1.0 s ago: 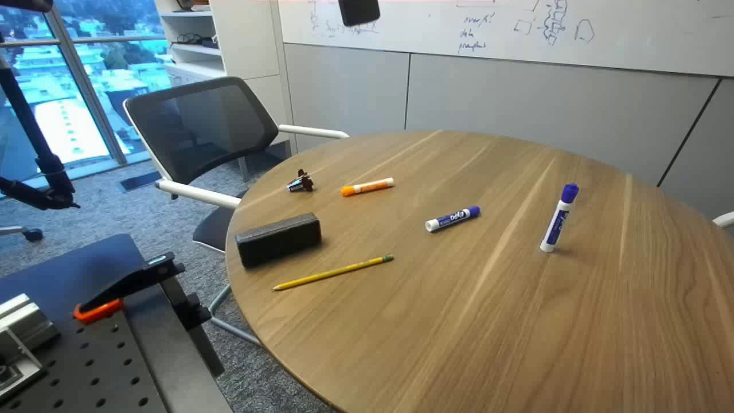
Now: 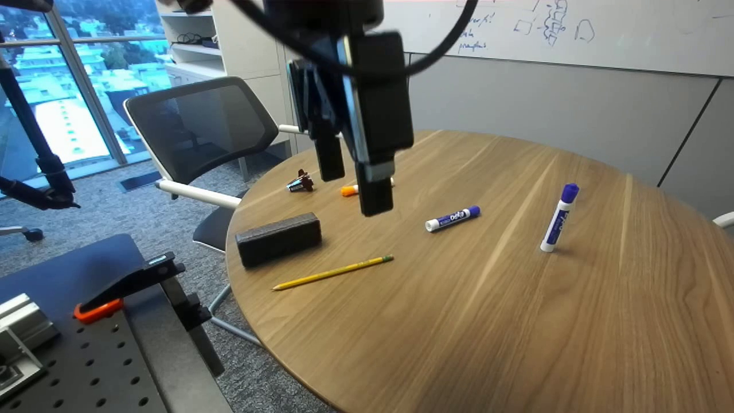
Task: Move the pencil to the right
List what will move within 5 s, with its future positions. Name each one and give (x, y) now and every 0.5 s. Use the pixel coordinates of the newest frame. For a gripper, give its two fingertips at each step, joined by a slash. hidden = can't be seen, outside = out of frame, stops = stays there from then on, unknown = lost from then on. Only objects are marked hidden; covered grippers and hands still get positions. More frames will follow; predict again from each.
yellow pencil: (334, 273) (334, 273) (334, 273) (334, 273) (336, 273) (370, 230) (524, 190) (642, 247) (634, 321) (629, 339) (625, 357)
gripper: (380, 206)/(337, 178) (367, 239)/(338, 207) (371, 263)/(347, 231) (362, 276)/(347, 254) (361, 269)/(358, 265) (383, 229)/(380, 226) (565, 185)/(559, 182) (681, 246)/(672, 241) (669, 323)/(662, 318) (666, 371)/(653, 358) (701, 375)/(647, 329)

